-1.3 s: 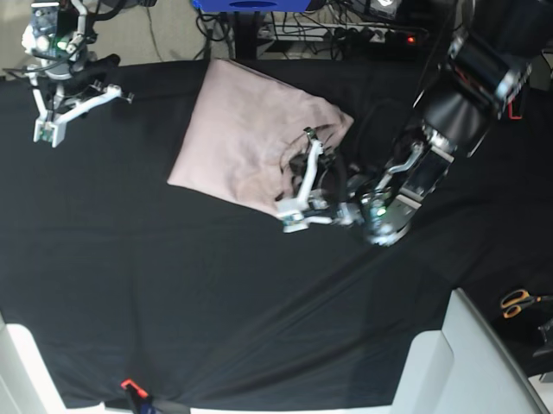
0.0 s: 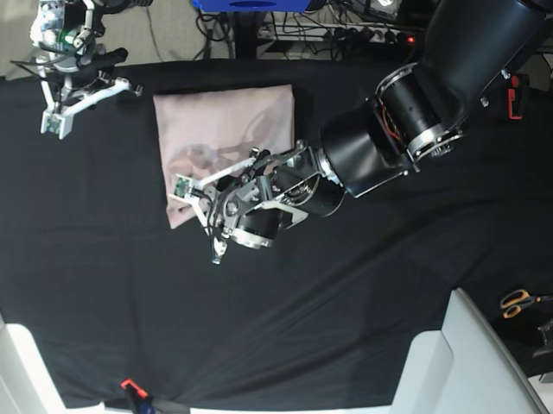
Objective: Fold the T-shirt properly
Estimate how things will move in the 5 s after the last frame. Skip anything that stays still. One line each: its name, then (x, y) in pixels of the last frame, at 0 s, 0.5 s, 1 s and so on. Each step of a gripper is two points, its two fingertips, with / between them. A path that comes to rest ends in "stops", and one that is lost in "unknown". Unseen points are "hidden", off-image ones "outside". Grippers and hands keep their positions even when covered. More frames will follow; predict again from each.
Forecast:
robot's left gripper: (221, 198)/(222, 193) (215, 199)/(216, 195) (220, 240)/(234, 201) (198, 305)/(198, 263) (281, 199)/(281, 199) (290, 184)/(290, 184) (276, 206)/(276, 206) (288, 232)/(288, 232) (241, 206)/(241, 206) (239, 137)/(239, 137) (264, 104)/(264, 104)
robot's right gripper: (90, 110)/(90, 110) (90, 109)/(90, 109) (90, 109)/(90, 109) (95, 97)/(95, 97) (92, 95)/(92, 95) (92, 95)/(92, 95) (92, 94)/(92, 94) (92, 91)/(91, 91) (93, 94)/(92, 94) (92, 96)/(91, 95) (74, 94)/(73, 93)

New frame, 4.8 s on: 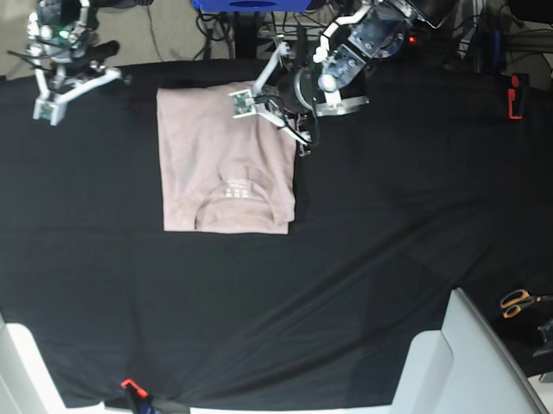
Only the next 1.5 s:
robot's left gripper: (263, 101)/(263, 101) (267, 153)/(267, 153) outside outside
robot's right gripper: (80, 94)/(80, 94) (71, 87)/(71, 87) outside outside

